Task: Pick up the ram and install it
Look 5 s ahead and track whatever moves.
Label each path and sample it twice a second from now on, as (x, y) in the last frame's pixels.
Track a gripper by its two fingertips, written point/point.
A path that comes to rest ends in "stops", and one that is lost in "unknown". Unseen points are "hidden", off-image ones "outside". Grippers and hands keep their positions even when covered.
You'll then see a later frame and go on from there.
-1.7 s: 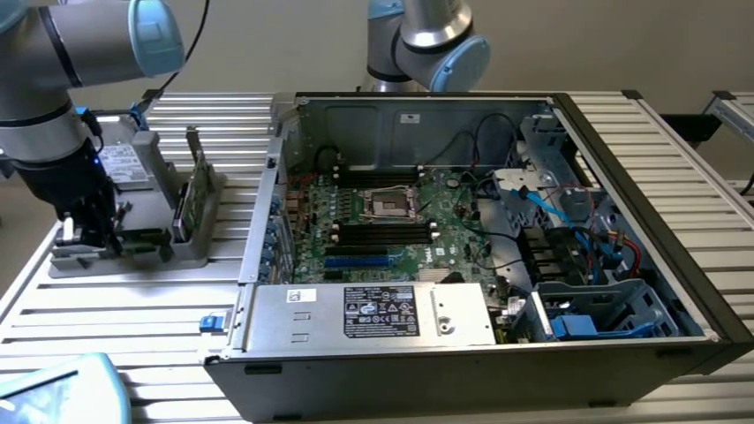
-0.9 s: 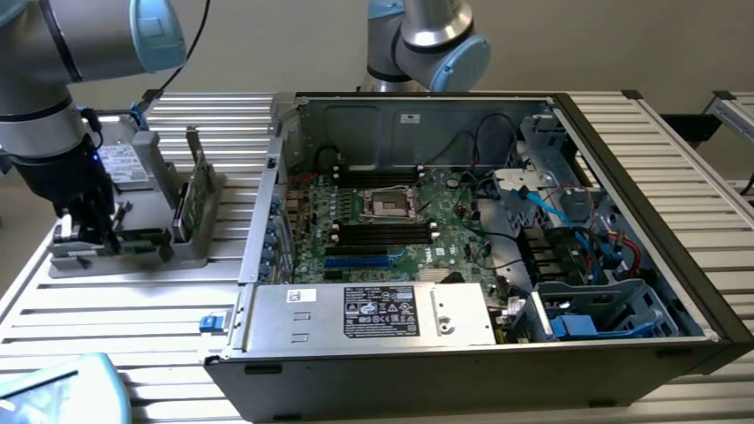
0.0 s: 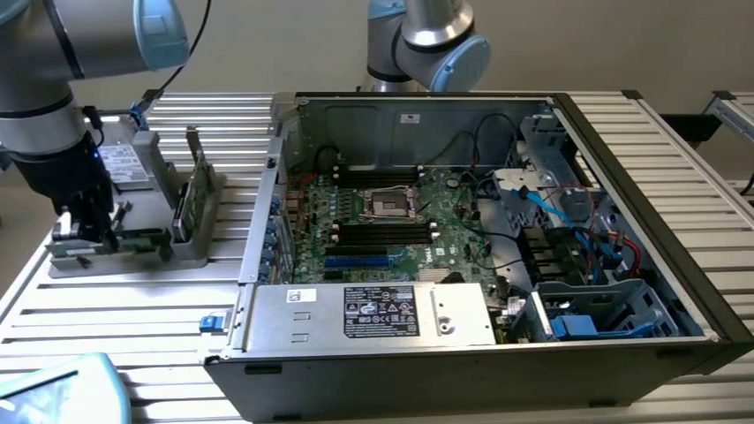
green RAM stick: (100, 247) (99, 247) (99, 246) (99, 245) (99, 244) (99, 243) (98, 240) (95, 236) (92, 230) (89, 223) (89, 214)
gripper: (107, 247)/(106, 250) (106, 246)/(105, 249) (104, 245)/(103, 248) (104, 244)/(103, 247) (106, 244)/(105, 246) (106, 243)/(105, 245) (105, 241)/(105, 243) (103, 235)/(102, 238) (100, 229)/(100, 232) (98, 221)/(97, 224) (96, 213)/(95, 215)

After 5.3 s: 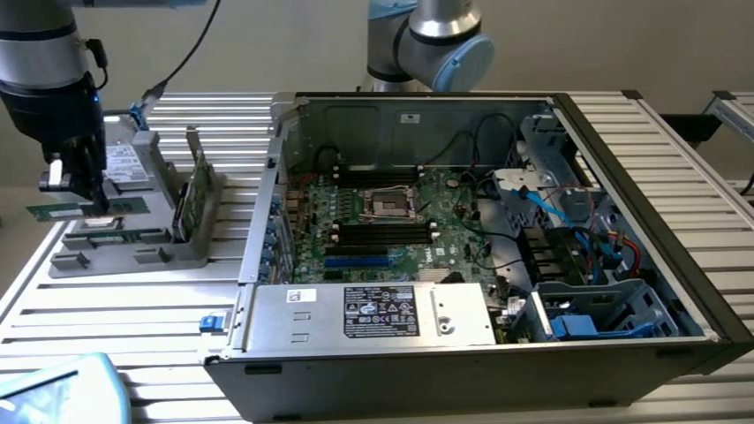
green RAM stick: (88, 208) (94, 201) (99, 193) (107, 187) (114, 180) (120, 172) (131, 167) (143, 161) (154, 153) (168, 147) (185, 143)
gripper: (97, 208)/(96, 211) (99, 201)/(98, 203) (108, 193)/(107, 196) (117, 186)/(116, 189) (124, 179)/(123, 182) (131, 172)/(130, 174) (141, 166)/(141, 169) (154, 161)/(154, 164) (166, 154)/(166, 156) (180, 147)/(179, 149) (195, 142)/(195, 145)

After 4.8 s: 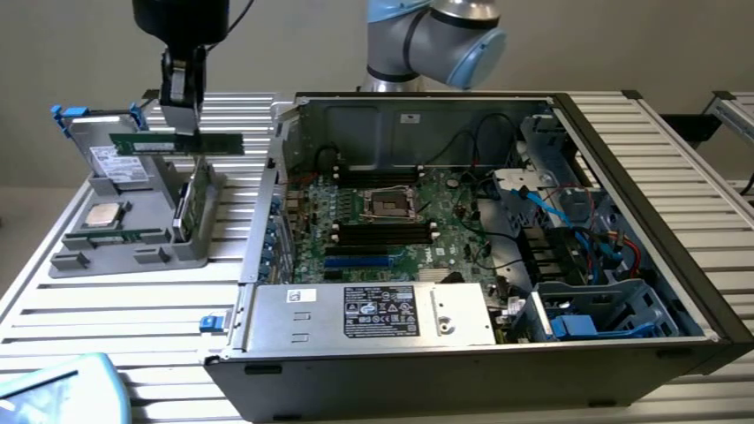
green RAM stick: (177, 144) (197, 141) (217, 138) (237, 135) (259, 134) (281, 133) (302, 132) (323, 132) (344, 132) (361, 133) (377, 135)
gripper: (189, 144)/(188, 146) (207, 140)/(207, 142) (227, 137)/(227, 139) (248, 135)/(248, 138) (269, 134)/(269, 136) (290, 133)/(290, 136) (311, 133)/(311, 135) (331, 132)/(332, 135) (352, 132)/(353, 134) (373, 132)/(374, 134) (392, 134)/(393, 136)

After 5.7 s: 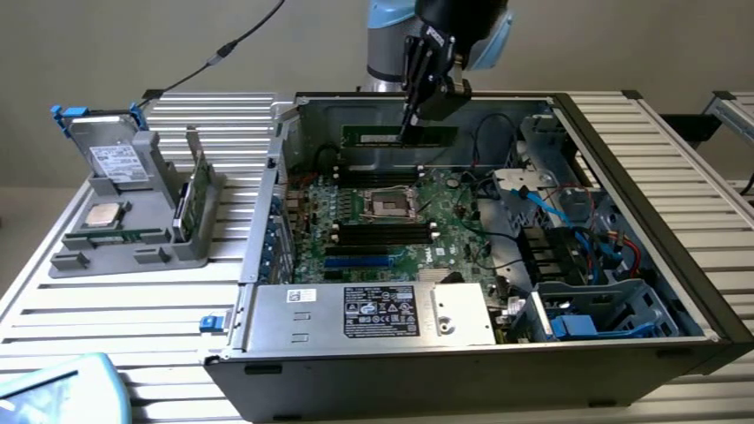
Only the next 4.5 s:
green RAM stick: (399, 137) (399, 140) (399, 143) (399, 145) (396, 146) (395, 146) (395, 146) (394, 148) (394, 151) (391, 157)
gripper: (407, 136)/(408, 138) (408, 140)/(409, 142) (408, 144)/(409, 147) (406, 145)/(407, 147) (402, 145)/(402, 148) (401, 146)/(402, 148) (401, 146)/(402, 148) (401, 146)/(402, 148) (400, 151)/(401, 153) (399, 157)/(400, 159)

